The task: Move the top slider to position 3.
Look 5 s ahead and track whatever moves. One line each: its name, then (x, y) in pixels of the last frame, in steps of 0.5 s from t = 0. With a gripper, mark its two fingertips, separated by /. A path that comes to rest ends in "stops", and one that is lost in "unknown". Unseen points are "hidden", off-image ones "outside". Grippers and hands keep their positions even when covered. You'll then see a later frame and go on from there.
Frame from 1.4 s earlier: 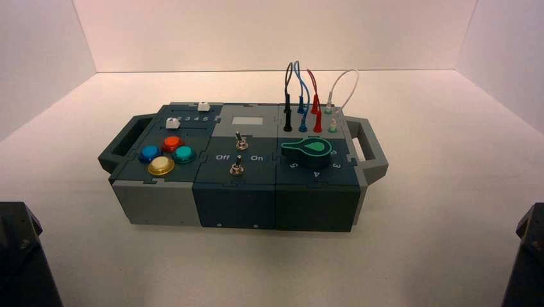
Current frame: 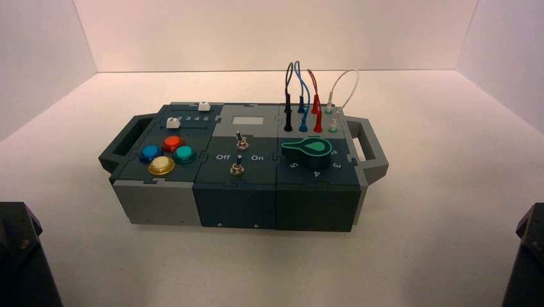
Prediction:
robot's left gripper: outside outside outside outside (114, 33)/(114, 33) (110, 45)/(110, 45) (114, 47)/(114, 47) (114, 47)/(114, 47) (115, 47)/(115, 47) (116, 51)/(116, 51) (117, 53)/(117, 53)
robot's right gripper: outside outside outside (346, 5)/(346, 5) (297, 28)/(298, 28) (263, 63)/(264, 63) (236, 84)/(237, 84) (219, 97)/(220, 97) (217, 95)/(218, 95) (210, 72)/(210, 72) (198, 105)/(198, 105)

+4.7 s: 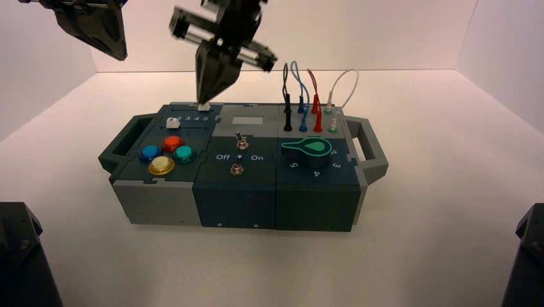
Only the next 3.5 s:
white slider knob: (204, 107) (204, 107) (203, 107) (203, 107) (200, 107) (197, 107) (194, 107) (192, 107)
robot's left gripper: (117, 51)/(117, 51) (117, 53)/(118, 53) (117, 54)/(118, 54) (118, 57)/(118, 57) (119, 59)/(119, 59) (119, 60)/(119, 60) stops
robot's right gripper: (203, 94)/(203, 94) (201, 106)/(201, 106) (215, 109)/(215, 109) (212, 102)/(212, 102) (210, 105)/(210, 105) (203, 102)/(204, 102) stops

